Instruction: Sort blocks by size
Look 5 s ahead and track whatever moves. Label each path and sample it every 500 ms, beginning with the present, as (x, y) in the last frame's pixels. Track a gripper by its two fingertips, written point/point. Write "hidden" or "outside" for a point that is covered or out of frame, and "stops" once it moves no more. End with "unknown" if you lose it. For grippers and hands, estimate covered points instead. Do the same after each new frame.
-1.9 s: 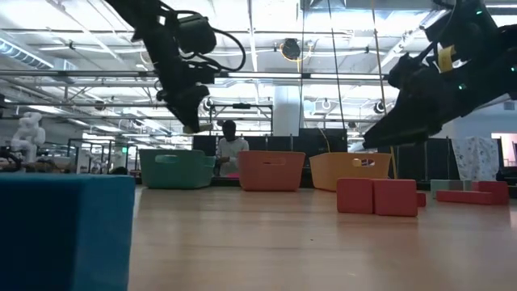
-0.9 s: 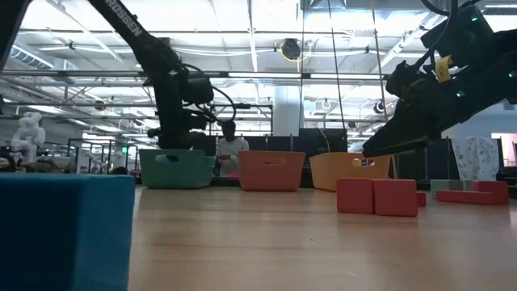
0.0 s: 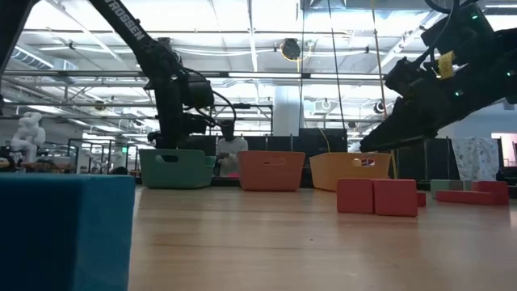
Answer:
robot's left gripper: (174, 170)/(185, 174) (184, 149)/(194, 152) (190, 125)/(195, 125) (182, 112)/(174, 105) (148, 102)/(116, 89) (96, 137)/(20, 129) (43, 145)/outside (11, 212)/outside (37, 204)/outside (58, 197)/(16, 203) (101, 198)/(90, 200)
robot's right gripper: (360, 144)/(360, 147) (353, 127)/(352, 133) stops

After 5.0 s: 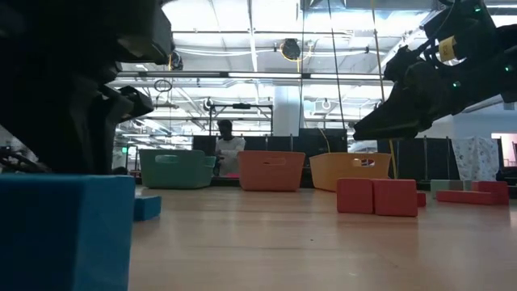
blue flat block: (126, 208) (133, 205) (136, 207) (151, 193) (181, 135) (192, 124) (187, 150) hidden hidden hidden hidden
robot's left gripper: (101, 198)/(90, 200) (131, 185)/(108, 190) (133, 212)/(98, 225) (148, 209)/(135, 214) (183, 136)/(183, 137) (188, 124)/(195, 126) (185, 151)/(193, 153) (177, 164)/(188, 166) (173, 162)/(183, 166) (169, 139)/(179, 142) (185, 125)/(193, 127)
robot's right gripper: (354, 129)/(354, 136) (354, 129)/(354, 136) (356, 133)/(355, 139) (356, 133)/(356, 140) (357, 136)/(357, 143) (358, 138)/(358, 144) (360, 142)/(360, 148) stops

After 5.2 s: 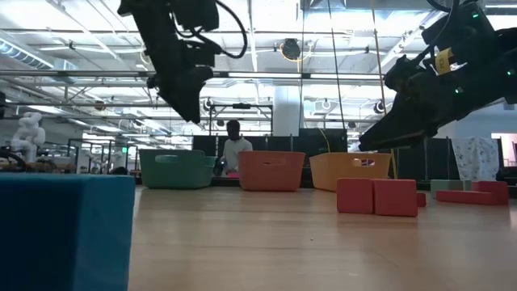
red flat block: (464, 197) (464, 197) (464, 197) (464, 197) (464, 197) (463, 197) (459, 197) (431, 183) (386, 160) (362, 150) (334, 145)
robot's left gripper: (190, 120)/(198, 122) (196, 110)/(203, 111) (227, 120)/(233, 117) (246, 146)/(253, 145) (248, 179)/(254, 182) (260, 165)/(267, 166) (259, 163)/(267, 164) (275, 141)/(285, 138) (292, 133)/(303, 119) (292, 135)/(309, 105) (299, 131)/(318, 100)
robot's right gripper: (359, 141)/(360, 147) (359, 141)/(360, 147) (380, 161)/(376, 168) (416, 176)/(415, 177) (466, 191)/(465, 189) (474, 201)/(474, 197) (468, 204)/(467, 201) (417, 186)/(416, 185) (379, 162)/(378, 160) (363, 156)/(362, 152) (335, 154)/(335, 149)

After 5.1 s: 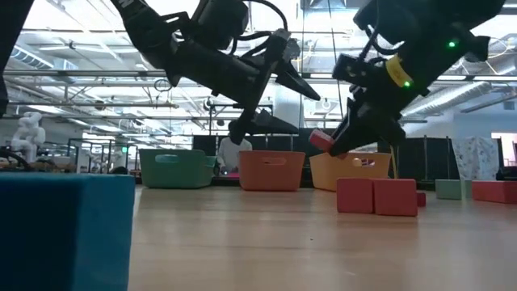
red flat block: (329, 145) (322, 137) (316, 129) (313, 127) (309, 133) (295, 132) (266, 125) (229, 120) (191, 114) hidden hidden
robot's left gripper: (299, 132)/(318, 100) (297, 136)/(317, 106) (305, 140)/(320, 119) (316, 129)/(320, 123) (315, 133)/(319, 127) (304, 130)/(308, 124) (263, 104)/(267, 101) (219, 101)/(223, 100) (193, 114)/(197, 115) (183, 146)/(186, 148) (178, 155)/(182, 157)
robot's right gripper: (330, 151)/(331, 145) (316, 130)/(316, 125) (316, 130)/(316, 124) (316, 131)/(317, 124) (320, 135)/(323, 127) (351, 136)/(355, 129) (364, 138)/(365, 131) (373, 141)/(374, 132) stops

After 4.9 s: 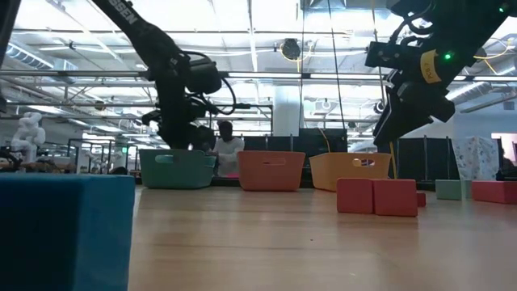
robot's left gripper: (179, 155)/(183, 157) (175, 154)/(184, 158) (193, 138)/(203, 142) (206, 122)/(216, 126) (208, 112)/(219, 115) (215, 101)/(228, 100) stops
robot's right gripper: (376, 143)/(375, 134) (376, 143)/(376, 135) (397, 150)/(396, 140) (445, 175)/(438, 164) (478, 185)/(464, 174) outside/(494, 178) outside outside (454, 168)/(440, 166) (391, 150)/(399, 154) (386, 194)/(400, 197)

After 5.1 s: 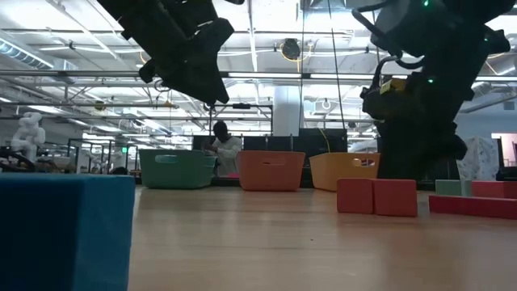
red flat block: hidden hidden hidden hidden hidden hidden (354, 180) (337, 157) (309, 119) (285, 86) (279, 79)
robot's left gripper: (215, 103)/(227, 101) (215, 103)/(227, 101) (215, 103)/(227, 101) (215, 106)/(227, 104) (212, 109)/(223, 108) (211, 110)/(222, 109) (212, 109)/(222, 110) (240, 92)/(253, 85) (258, 86)/(271, 73) (270, 87)/(283, 72) (276, 85)/(283, 76)
robot's right gripper: (384, 194)/(398, 197) (376, 170)/(380, 169) (383, 160)/(399, 163) (371, 167)/(387, 170) (374, 193)/(410, 196) (382, 204)/(405, 203) (377, 203)/(381, 199) (313, 141)/(315, 135) (291, 103)/(294, 96) (290, 96)/(293, 89) (286, 88)/(290, 81)

